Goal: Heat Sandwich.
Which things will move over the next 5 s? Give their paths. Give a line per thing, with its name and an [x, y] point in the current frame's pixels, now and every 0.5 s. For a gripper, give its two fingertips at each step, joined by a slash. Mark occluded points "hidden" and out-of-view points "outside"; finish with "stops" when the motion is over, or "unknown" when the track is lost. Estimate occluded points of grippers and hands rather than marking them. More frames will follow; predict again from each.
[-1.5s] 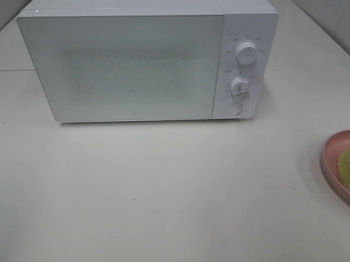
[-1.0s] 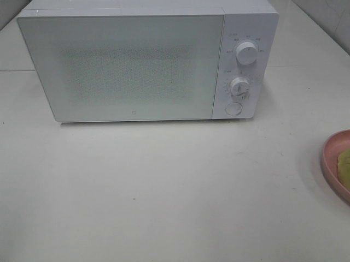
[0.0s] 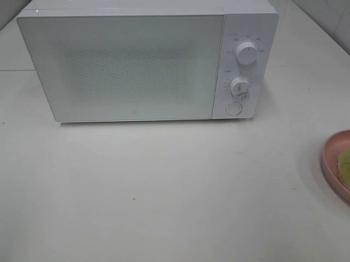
black robot gripper: outside outside outside outside outside [324, 68]/[329, 67] [279, 99]/[284, 98] [253, 111]/[258, 110] [250, 111]/[254, 106] [258, 110]/[261, 105] [262, 115]/[263, 111]

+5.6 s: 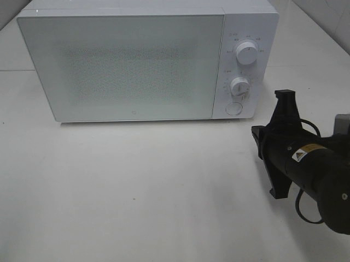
white microwave door: [127, 69] [127, 69] [127, 69] [127, 69] [127, 69] [127, 69] [119, 83] [107, 106] [74, 128] [71, 129] [71, 129]
black robot gripper: [253, 132]/[254, 127] [246, 124]/[247, 120] [240, 117]/[240, 113] [235, 113]/[236, 109] [233, 111]/[233, 108] [232, 110]/[232, 106] [230, 110]/[230, 106] [228, 111]/[228, 107] [228, 111]/[228, 107] [230, 110]/[230, 106] [231, 122]/[231, 120]

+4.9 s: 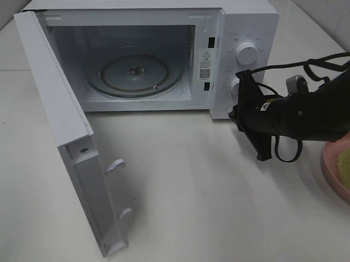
black robot gripper: [230, 116]/[230, 113] [234, 146]/[237, 149] [256, 163]/[261, 164] [299, 159]/[305, 158] [309, 150]/[340, 146] [301, 154]/[349, 151] [297, 165]/[349, 162] [299, 172]/[346, 170] [322, 176]/[330, 172] [326, 176]/[333, 173] [333, 175]/[340, 172]

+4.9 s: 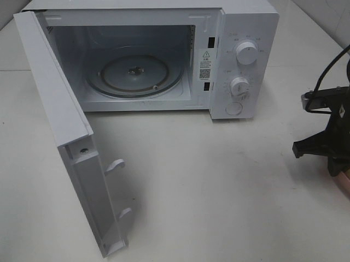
pink plate with sandwich: [347, 166] [348, 164] [342, 165] [332, 169] [323, 174] [288, 166] [254, 158] [235, 156] [229, 149] [212, 153] [210, 155]
black robot gripper: [333, 176]/[340, 172] [333, 174]/[340, 171] [331, 183]/[338, 179] [328, 198]/[332, 193] [324, 213]/[327, 206] [305, 205]/[308, 198] [287, 197]/[288, 190] [276, 194]/[277, 187] [276, 181]/[277, 174] [266, 177]/[268, 170] [266, 176]/[268, 169]

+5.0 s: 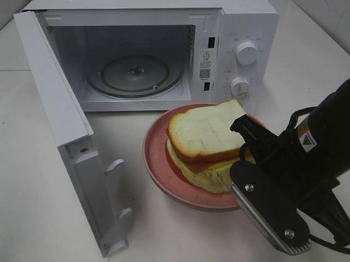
pink plate with sandwich: [210, 155] [196, 144] [177, 132] [158, 120] [139, 109] [126, 97] [119, 88] [127, 78] [135, 68] [140, 66] [142, 70]
black robot gripper: [266, 176]/[268, 169] [250, 163]/[252, 156] [227, 150]/[229, 143] [204, 136]/[206, 131] [182, 123]/[183, 118] [161, 116]/[163, 111] [149, 108]/[150, 103] [150, 100]/[151, 95] [151, 93]/[151, 88] [152, 90]/[152, 85] [150, 94]/[150, 87]

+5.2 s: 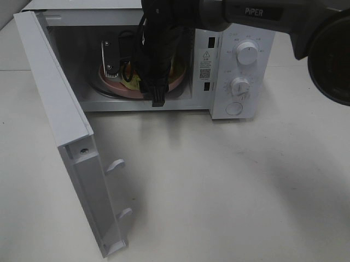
black robot gripper: [148, 96]/[148, 88] [147, 100]/[147, 81] [150, 102]/[150, 80] [158, 108]/[158, 84] [174, 116]/[175, 92] [202, 131]/[207, 104] [238, 152]/[252, 121] [281, 160]/[304, 124] outside outside outside

